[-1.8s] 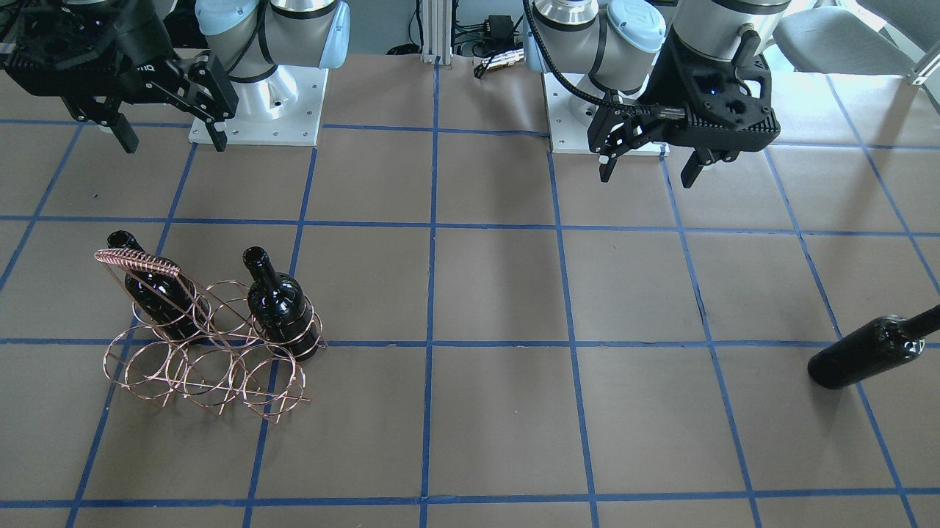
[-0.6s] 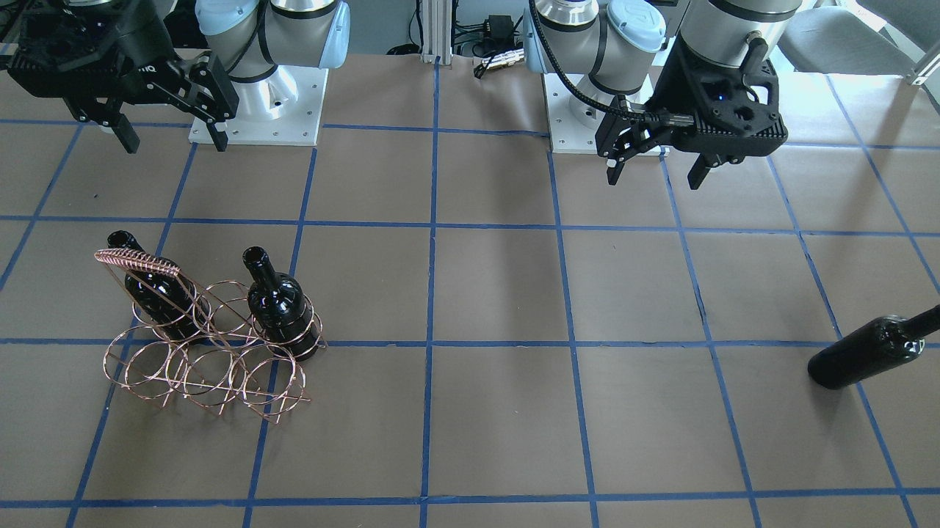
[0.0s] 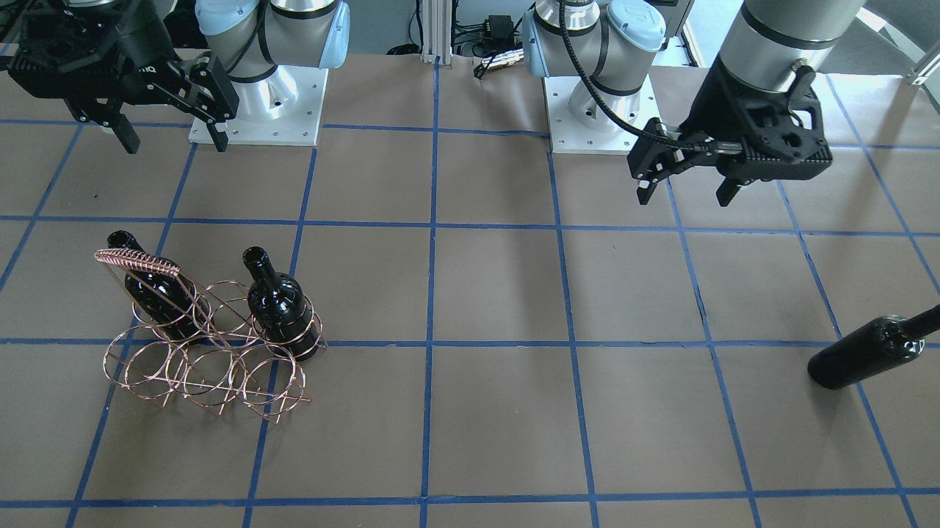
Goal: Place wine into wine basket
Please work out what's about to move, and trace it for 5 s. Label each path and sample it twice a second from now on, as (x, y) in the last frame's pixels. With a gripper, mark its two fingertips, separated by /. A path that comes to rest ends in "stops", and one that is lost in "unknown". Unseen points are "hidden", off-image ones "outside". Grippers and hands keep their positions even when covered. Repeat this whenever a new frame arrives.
dark wine bottle: (874, 349) (874, 349) (874, 349) (874, 349) (874, 349) (874, 349) (874, 349) (874, 349) (874, 349) (830, 336) (736, 311)
robot's left gripper: (718, 203)/(646, 200) (857, 242)/(786, 240) outside/(894, 269) outside/(929, 312) outside/(914, 334) outside/(900, 335) (935, 331)/(900, 332) (933, 333)/(903, 334) (926, 335)/(907, 335) (913, 324)/(891, 324) (809, 297)/(786, 297)

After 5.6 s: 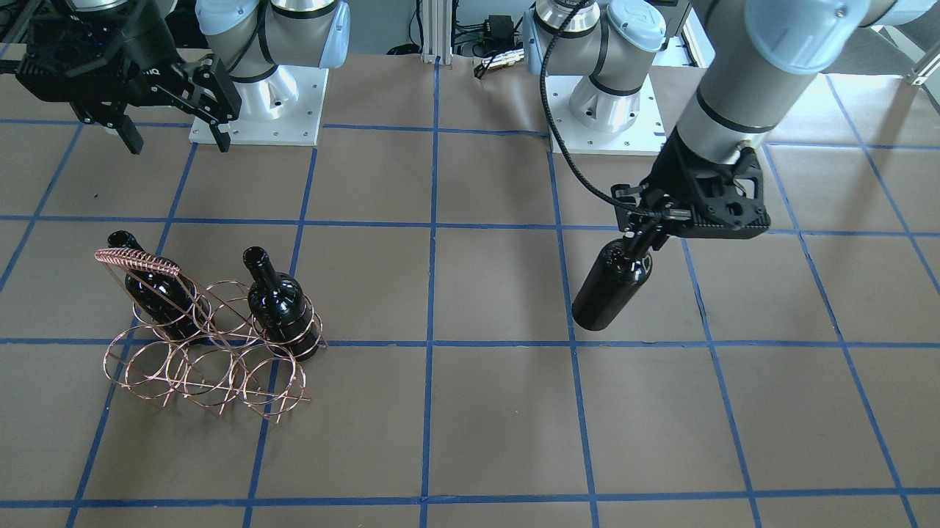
dark wine bottle: (615, 279) (573, 249) (559, 233) (555, 228) (552, 224) stops
robot's left gripper: (650, 249)/(627, 249) (588, 220)/(567, 218) (577, 213)/(557, 211) (573, 215)/(553, 213) (583, 212)/(544, 209) (618, 198)/(555, 195) (686, 222)/(618, 221) (729, 240)/(666, 239) (779, 249)/(717, 251) (812, 247)/(749, 254) (825, 240)/(761, 251)
robot's right gripper: (207, 145)/(118, 144) (207, 145)/(118, 144) (207, 145)/(119, 144) (208, 145)/(119, 144) (207, 146)/(119, 145) (208, 146)/(120, 145) (239, 134)/(152, 134) (371, 148)/(293, 141) (493, 169)/(423, 158) (554, 180)/(490, 169) (579, 188)/(518, 178)

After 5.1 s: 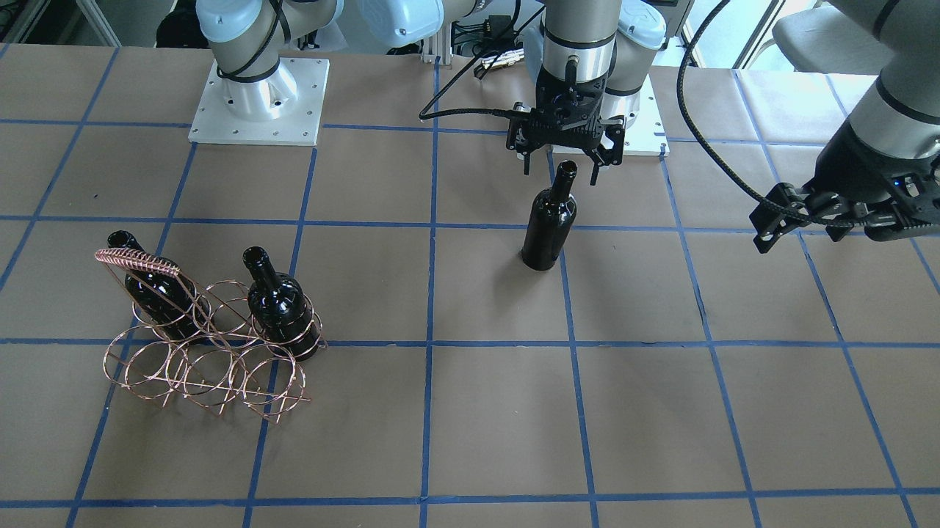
dark wine bottle: (549, 221) (549, 221) (550, 221) (551, 221) (551, 220) (543, 211) (536, 202) (421, 179) (257, 151) (215, 193) (177, 234)
robot's left gripper: (825, 240)/(761, 251) (823, 242)/(760, 252) (819, 242)/(756, 253) (818, 243)/(755, 254) (814, 243)/(751, 253) (813, 239)/(750, 250) (782, 237)/(715, 244) (760, 236)/(689, 238) (739, 228)/(669, 227) (723, 218)/(653, 214) (721, 216)/(652, 212)
robot's right gripper: (581, 191)/(520, 180) (583, 203)/(525, 192) (578, 207)/(522, 195) (573, 207)/(528, 198) (562, 204)/(540, 199) (560, 187)/(539, 183) (530, 171)/(507, 167) (386, 127)/(360, 121) (238, 98)/(208, 92) (138, 134)/(107, 128) (138, 193)/(108, 187)

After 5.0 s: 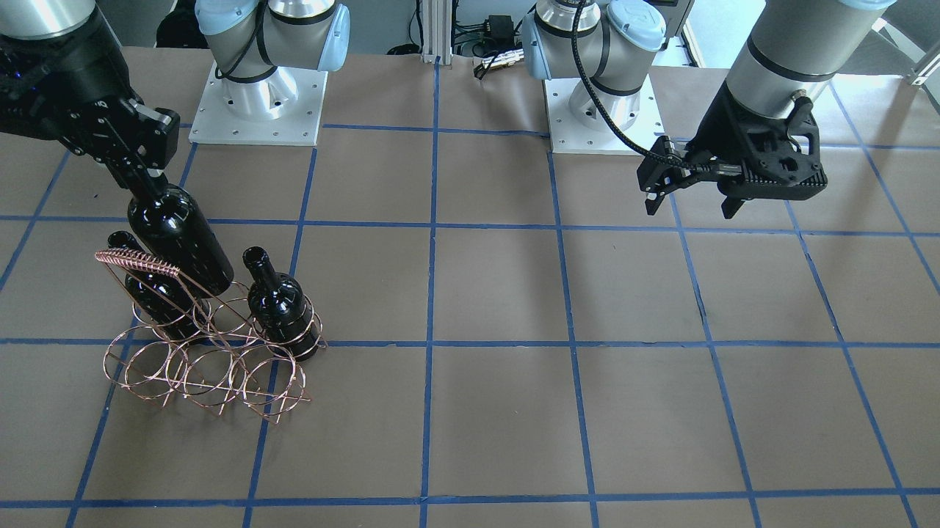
dark wine bottle: (176, 232) (185, 254) (192, 270) (197, 274) (201, 278) (208, 292) (215, 304) stops
robot's right gripper: (137, 190)/(107, 184) (144, 219)/(115, 214) (147, 227)/(118, 223) (154, 232)/(125, 228) (158, 243)/(130, 240) (164, 266)/(137, 263) (177, 283)/(151, 281) (183, 293)/(157, 290) (186, 288)/(129, 279) (215, 217)/(132, 205) (279, 187)/(196, 176)

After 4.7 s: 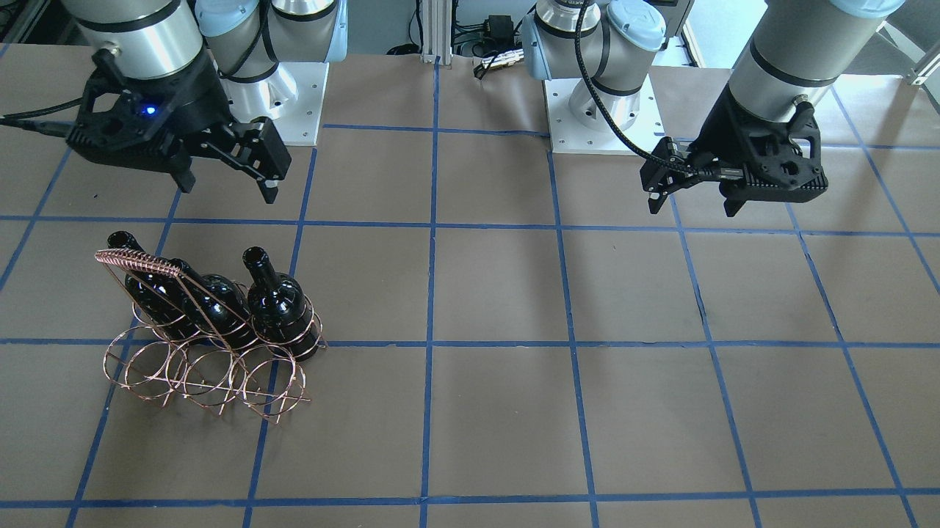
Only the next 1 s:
robot's right gripper: (251, 198)/(168, 186) (276, 186)/(192, 177) (260, 183)/(172, 180)

